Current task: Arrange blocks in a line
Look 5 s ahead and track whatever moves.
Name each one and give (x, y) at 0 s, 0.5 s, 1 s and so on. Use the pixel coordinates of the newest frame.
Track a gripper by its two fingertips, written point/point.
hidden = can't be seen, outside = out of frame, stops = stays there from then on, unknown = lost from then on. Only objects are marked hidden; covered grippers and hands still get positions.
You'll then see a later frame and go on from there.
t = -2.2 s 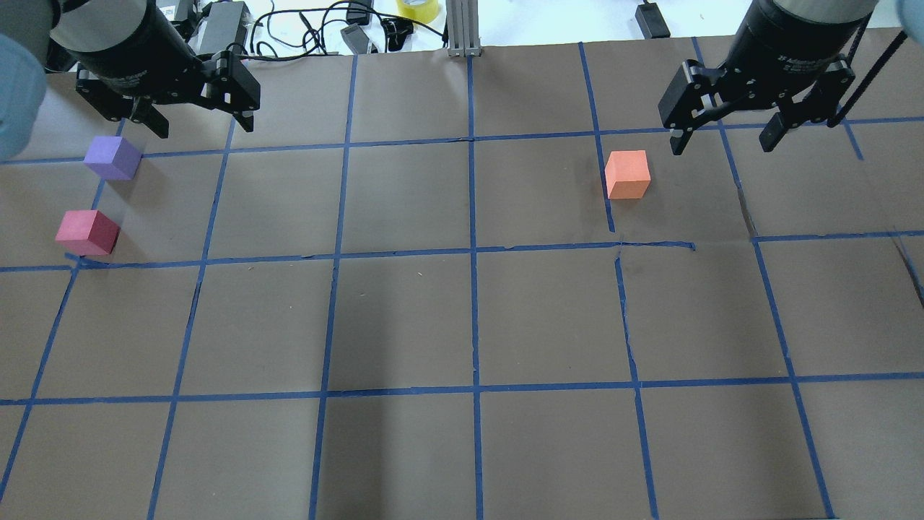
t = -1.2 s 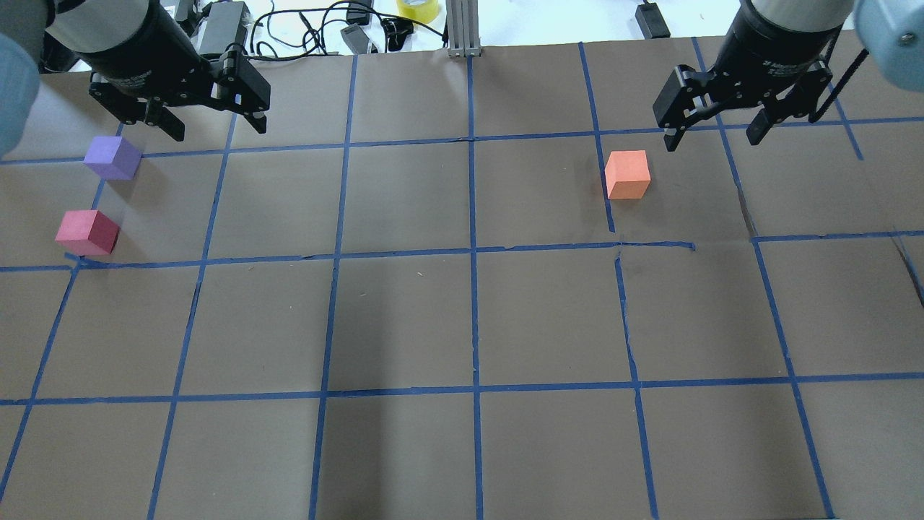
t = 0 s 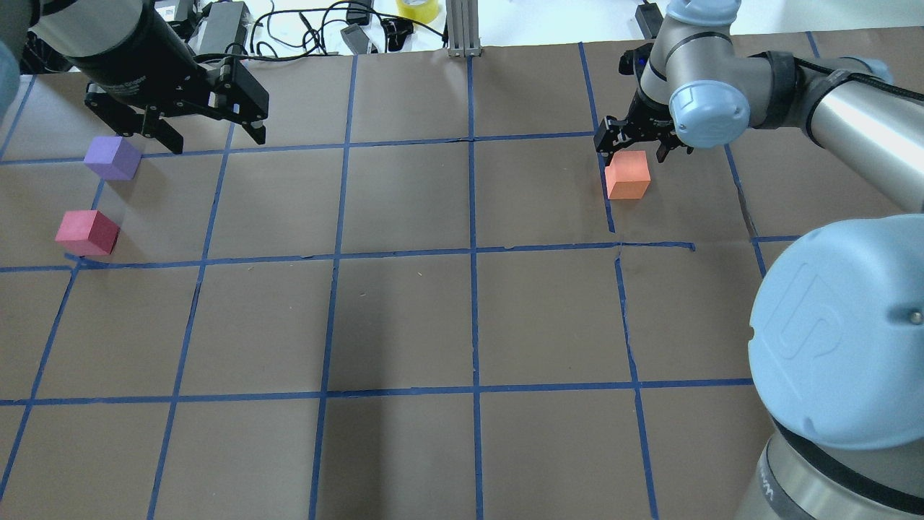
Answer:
orange block: (628, 175) (628, 175) (620, 165) (543, 164) (466, 179) (444, 190) (447, 190) stops
robot's left gripper: (185, 147)/(261, 137) (185, 153)/(261, 144) (186, 154)/(261, 145) (187, 154)/(261, 145) (187, 154)/(262, 145) (187, 156)/(262, 147) (188, 158)/(263, 148) (188, 157)/(263, 148) (188, 157)/(263, 148) (192, 156)/(265, 147) (233, 141)/(297, 133)
robot's right gripper: (611, 160)/(660, 157) (607, 173)/(653, 171) (609, 164)/(638, 163) (534, 152)/(565, 150) (450, 177)/(481, 176) (429, 190)/(458, 189) (435, 186)/(463, 184) (443, 182)/(472, 181) (439, 186)/(473, 185) (433, 160)/(482, 158) (515, 96)/(573, 95)

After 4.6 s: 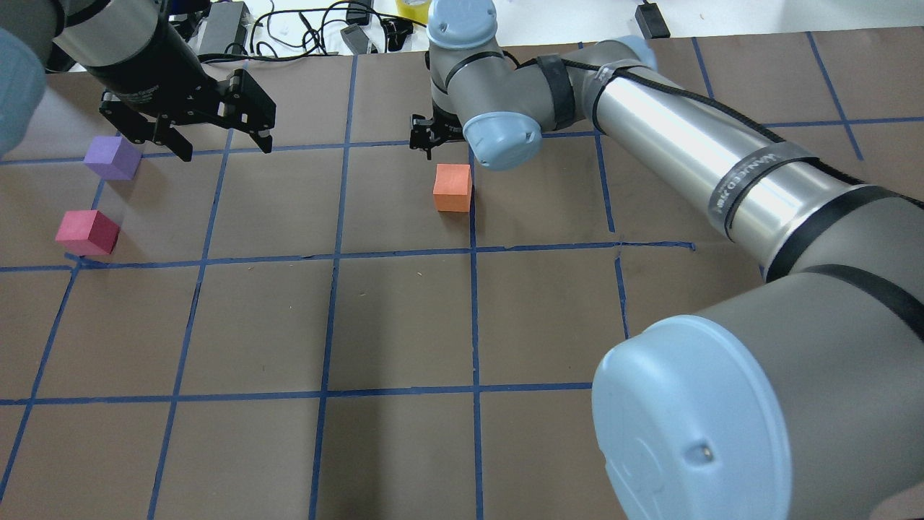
orange block: (453, 188) (453, 188) (453, 188) (453, 188) (453, 188) (450, 186) (436, 178) (298, 146) (162, 139) (75, 144) (53, 165)
robot's left gripper: (194, 155)/(267, 146) (242, 141)/(305, 133) (336, 138)/(390, 129) (406, 152)/(456, 142) (431, 176)/(480, 168) (434, 193)/(480, 189) (417, 177)/(445, 177) (284, 146)/(312, 143) (150, 143)/(180, 142) (66, 145)/(98, 145) (48, 171)/(77, 167)
robot's right gripper: (437, 153)/(487, 151) (532, 90)/(592, 90) (634, 88)/(710, 87) (657, 117)/(737, 113) (659, 119)/(739, 114) (660, 131)/(739, 122) (660, 126)/(740, 117) stops

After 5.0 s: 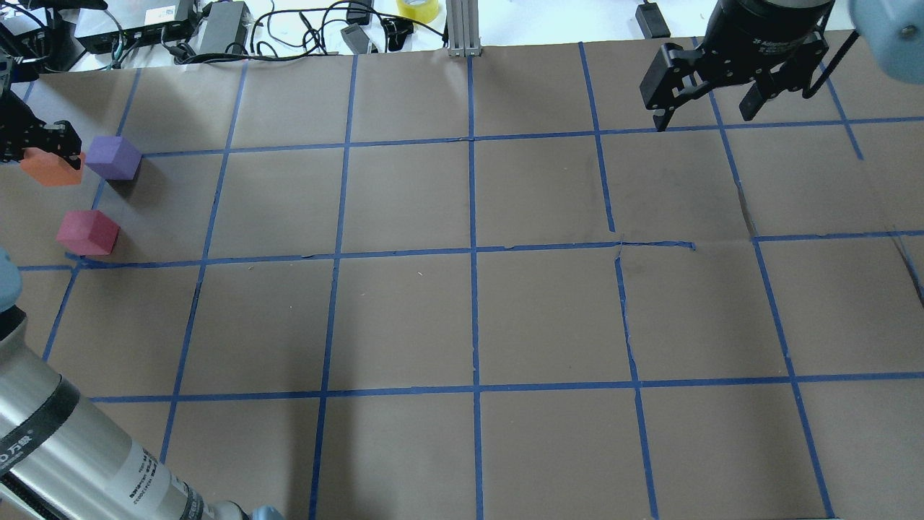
orange block: (52, 165) (77, 175) (88, 182) (97, 189) stops
robot's left gripper: (47, 170)/(77, 167) (73, 179)/(99, 176) (88, 191)/(113, 190) (97, 198)/(120, 197) (101, 201)/(124, 200) (87, 193)/(129, 191) (66, 160)/(111, 159) (34, 138)/(86, 138) (1, 161)/(66, 158) (56, 135)/(127, 121) (172, 116)/(248, 101)

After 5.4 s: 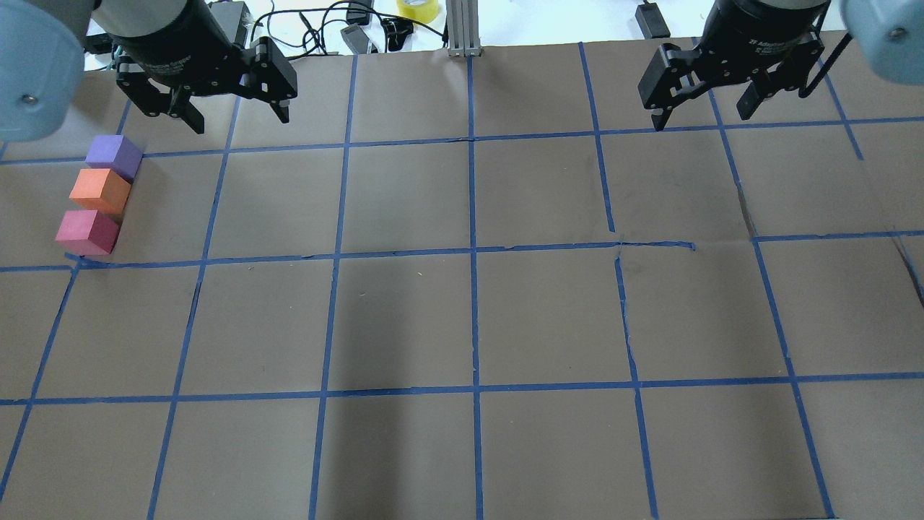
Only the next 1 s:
robot's left gripper: (213, 132)/(290, 125) (202, 143)/(280, 137) (200, 148)/(277, 142)

